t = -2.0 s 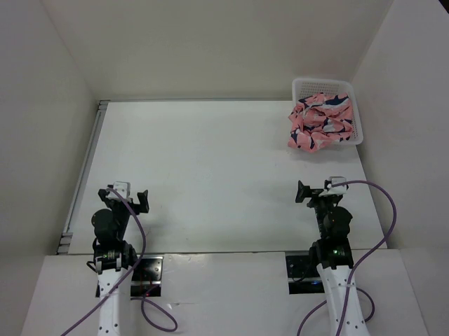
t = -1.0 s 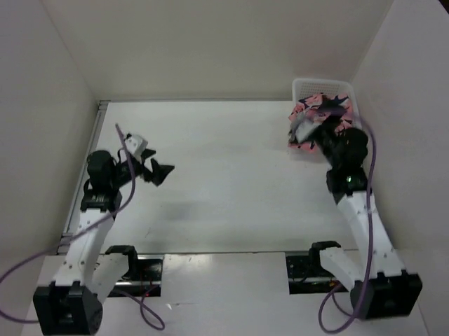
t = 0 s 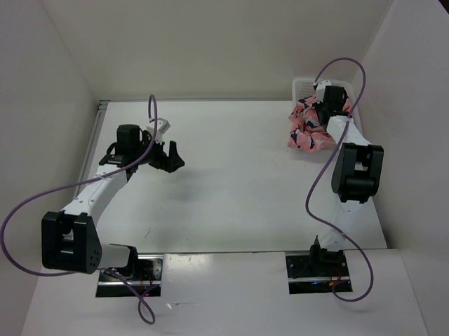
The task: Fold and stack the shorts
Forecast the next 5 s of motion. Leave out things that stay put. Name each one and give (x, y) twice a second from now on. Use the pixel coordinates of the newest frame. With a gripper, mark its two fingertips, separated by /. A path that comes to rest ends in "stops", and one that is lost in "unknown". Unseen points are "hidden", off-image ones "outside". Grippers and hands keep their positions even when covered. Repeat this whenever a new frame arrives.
pink shark-print shorts: (320, 122) (315, 117) (303, 71) (232, 128) (219, 149) (215, 161) (212, 166) (197, 176) (196, 173) (193, 116) (205, 129)
robot's left gripper: (168, 156)/(184, 163) (165, 153)/(182, 161) (134, 138)/(156, 145) (113, 136)/(137, 140) (148, 146)/(167, 152) (211, 170)/(226, 183) (206, 182)/(206, 182) (185, 190)/(185, 190) (185, 197)/(185, 197) (136, 63)/(136, 63) (148, 118)/(148, 118)
robot's right gripper: (328, 117)/(328, 117) (344, 55)/(344, 55) outside (216, 18)/(216, 18) (273, 142)/(289, 142) (268, 127)/(284, 127) (265, 129)/(280, 129) (257, 141)/(272, 144) (261, 154)/(262, 155) (248, 49)/(248, 49) (255, 102)/(255, 102)

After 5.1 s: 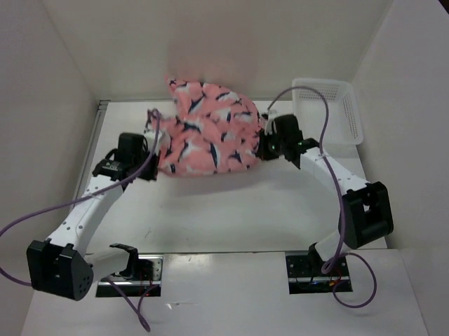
pink shark-print shorts: (208, 133) (204, 168) (206, 175) (208, 177) (208, 177) (208, 177) (208, 177) (208, 177) (208, 177) (206, 174) (198, 162)
robot's left gripper: (156, 171)/(156, 171) (144, 209)/(155, 214) (148, 200)/(160, 205) (165, 197)/(176, 202) (168, 216)/(178, 221) (162, 203)/(177, 211) (165, 209)/(166, 210) (153, 192)/(170, 198) (156, 211)/(165, 214) (162, 212)/(162, 212) (148, 161)/(148, 161)
robot's right gripper: (256, 154)/(256, 154) (256, 183)/(259, 181) (252, 183)/(255, 176) (250, 200)/(251, 198) (253, 213)/(252, 212) (257, 217)/(253, 198) (274, 219)/(269, 200) (278, 220)/(271, 199) (278, 216)/(274, 201) (272, 203)/(272, 203) (257, 185)/(257, 185)

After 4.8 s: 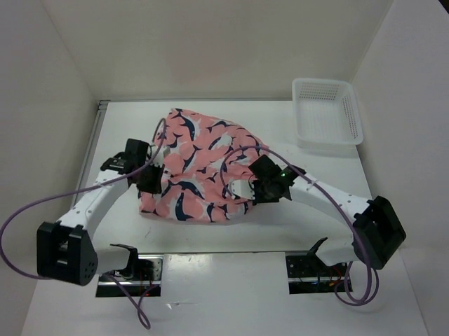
pink shark-print shorts: (203, 169) (197, 158) (204, 159) (205, 158) (204, 157) (201, 156) (200, 155) (199, 155) (197, 155) (197, 155) (215, 157)
robot's left gripper: (161, 192)/(161, 192) (143, 128)/(143, 128) (169, 112)/(169, 112) (166, 99)/(182, 102) (146, 143)/(162, 144) (154, 155)/(154, 155) (135, 169)/(142, 169) (132, 166)/(146, 166) (137, 169)/(142, 169) (140, 175)/(141, 175) (148, 164)/(163, 165)
robot's right gripper: (266, 196)/(266, 196) (255, 180)/(255, 180) (267, 172)/(267, 172) (262, 165)/(275, 157) (234, 181)/(245, 169) (245, 184)/(248, 182) (246, 168)/(256, 157) (250, 164)/(266, 168) (245, 179)/(257, 185) (254, 173)/(254, 173) (277, 157)/(277, 157)

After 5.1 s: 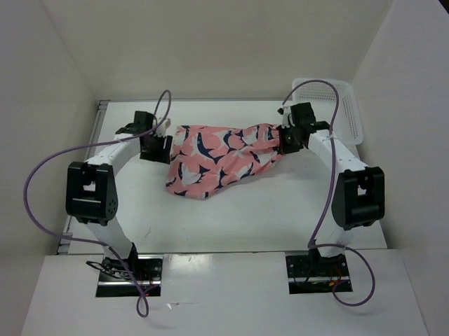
robot's left gripper: (156, 160)/(170, 163) (221, 149)/(232, 156) (203, 149)/(215, 156) (180, 159)/(187, 162) (181, 160)/(184, 160) (169, 159)/(178, 161) (174, 140)/(187, 143) (188, 157)/(200, 161) (194, 161)/(199, 163) (193, 153)/(202, 156) (194, 150)/(205, 154)
robot's right gripper: (280, 152)/(280, 152) (279, 139)/(279, 139) (282, 136)/(282, 136) (248, 136)/(248, 136) (208, 144)/(208, 144) (176, 156)/(181, 143) (215, 160)/(222, 146) (231, 177)/(237, 164) (237, 171)/(242, 162) (238, 169)/(240, 165) (238, 170)/(240, 166)

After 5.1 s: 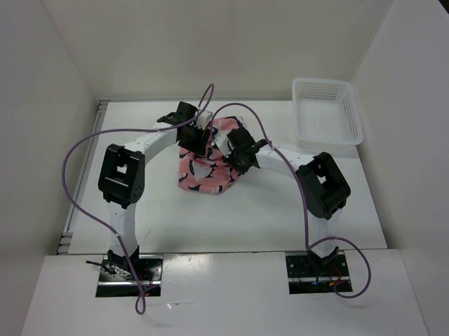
pink shark-print shorts: (211, 157) (211, 157) (211, 157) (209, 157) (204, 162) (199, 168) (196, 169) (197, 168) (201, 163) (211, 159) (211, 159)
robot's left gripper: (194, 149)/(205, 154) (190, 147)/(202, 153) (198, 154)/(204, 157) (200, 157)/(200, 157) (188, 147)/(188, 147) (175, 182)/(176, 182) (162, 150)/(173, 151) (163, 156)/(169, 156) (179, 144)/(179, 144) (180, 143)/(189, 144) (164, 111)/(183, 115)
robot's right gripper: (238, 170)/(240, 166) (238, 170)/(240, 166) (238, 170)/(240, 166) (240, 170)/(240, 170) (234, 168)/(234, 168) (234, 181)/(239, 169) (221, 149)/(233, 140) (227, 175)/(232, 173) (232, 177)/(232, 177) (239, 166)/(244, 163) (257, 131)/(275, 123)

